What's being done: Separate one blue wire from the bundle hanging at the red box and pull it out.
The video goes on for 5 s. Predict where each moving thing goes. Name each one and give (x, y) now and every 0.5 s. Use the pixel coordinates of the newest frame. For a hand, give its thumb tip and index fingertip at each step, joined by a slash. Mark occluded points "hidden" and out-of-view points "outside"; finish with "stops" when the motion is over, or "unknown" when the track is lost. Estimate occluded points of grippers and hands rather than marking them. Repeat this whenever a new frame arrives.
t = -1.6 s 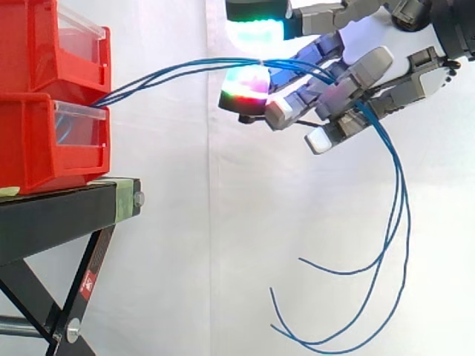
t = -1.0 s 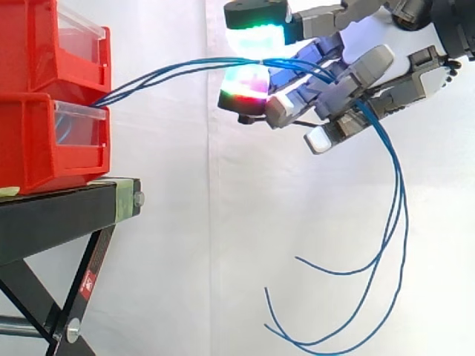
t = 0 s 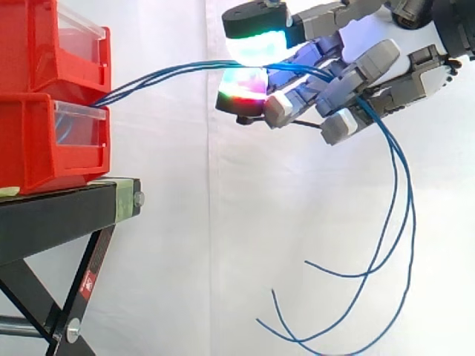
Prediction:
five-fingered robot hand: (245, 58)/(247, 73) (248, 61)/(247, 72) (250, 64)/(246, 70) (249, 67)/(246, 70) (251, 69)/(246, 69) (244, 52)/(246, 69) (242, 45)/(246, 68) (243, 40)/(245, 66) (240, 35)/(243, 64) (239, 40)/(242, 64) (238, 44)/(242, 63)

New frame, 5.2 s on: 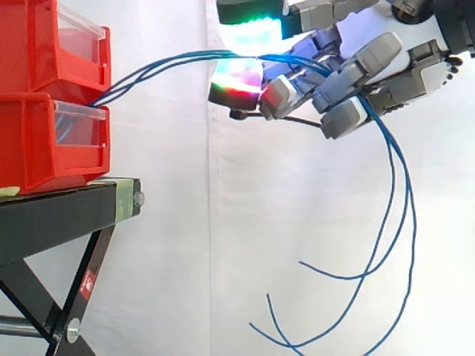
five-fingered robot hand: (238, 46)/(241, 63) (240, 47)/(240, 59) (242, 46)/(238, 55) (239, 36)/(238, 55) (236, 27)/(239, 55) (238, 36)/(238, 56) (242, 47)/(238, 55) (246, 58)/(237, 54) (244, 51)/(237, 55) (239, 37)/(236, 53) (237, 31)/(233, 48)

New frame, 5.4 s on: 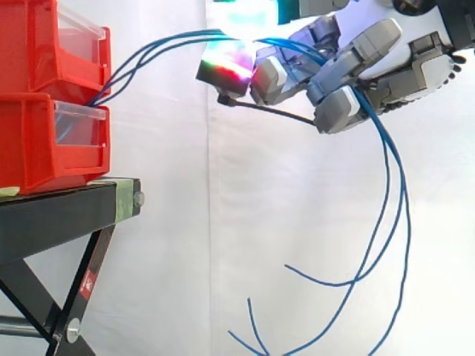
blue wire: (405, 177) (402, 175) (399, 174) (400, 177) (406, 183) (413, 187) (419, 191) (419, 188) (419, 185) stops
five-fingered robot hand: (236, 27)/(232, 44) (239, 40)/(232, 43) (241, 52)/(232, 42) (239, 40)/(232, 42) (238, 49)/(232, 41) (237, 38)/(233, 40) (235, 20)/(235, 39) (235, 18)/(235, 40) stops

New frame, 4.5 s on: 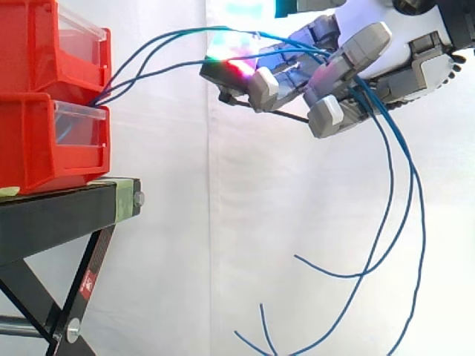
five-fingered robot hand: (234, 15)/(235, 41) (234, 15)/(235, 40) (235, 14)/(234, 40) (235, 14)/(233, 39) (235, 25)/(232, 38) (235, 36)/(231, 37) (235, 30)/(231, 36) (234, 18)/(231, 36) (233, 15)/(231, 36) (231, 6)/(231, 36) (232, 10)/(231, 37)

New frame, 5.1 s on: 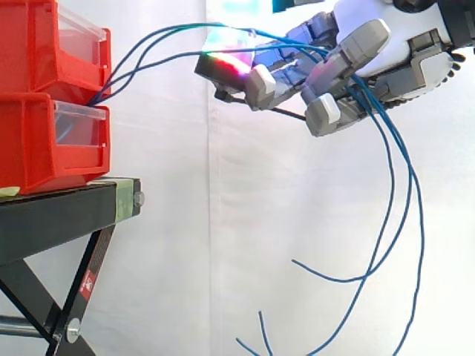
blue wire: (386, 142) (384, 141) (382, 139) (383, 137) (383, 136) (382, 136) (381, 135) (380, 135) (382, 136) (381, 137) (379, 133)
blue wire: (418, 185) (416, 185) (414, 184) (414, 182) (415, 182) (413, 181) (412, 181) (410, 180) (414, 183) (415, 183) (411, 179)
five-fingered robot hand: (232, 10)/(231, 37) (235, 36)/(230, 36) (235, 26)/(230, 35) (232, 11)/(231, 35) (233, 20)/(232, 35) (234, 28)/(231, 34) (232, 19)/(230, 33) (230, 9)/(230, 32) (230, 10)/(228, 35) (231, 26)/(227, 34) (229, 10)/(226, 31)

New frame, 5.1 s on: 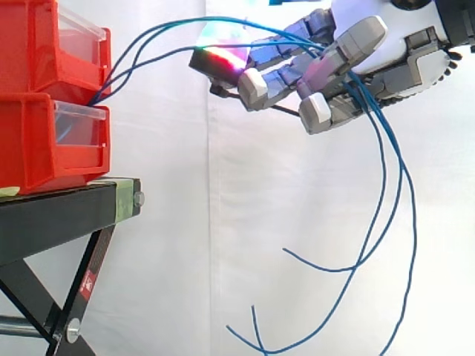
blue wire: (349, 74) (350, 75) (350, 75) (350, 74) (351, 72) (351, 71) (350, 71) (350, 70) (352, 70) (353, 70) (332, 163)
blue wire: (379, 132) (379, 133) (380, 133) (380, 133) (380, 137) (379, 139) (379, 137) (379, 137) (381, 138) (381, 139) (355, 165)
blue wire: (410, 177) (412, 180) (413, 181) (413, 181) (415, 184) (415, 186) (415, 184) (415, 183) (418, 184) (419, 183) (364, 178)
five-fingered robot hand: (229, 2)/(226, 30) (229, 4)/(226, 30) (229, 8)/(225, 31) (229, 11)/(225, 32) (231, 28)/(227, 30) (231, 28)/(228, 29) (228, 5)/(228, 28) (227, 0)/(229, 28) (228, 4)/(229, 29) stops

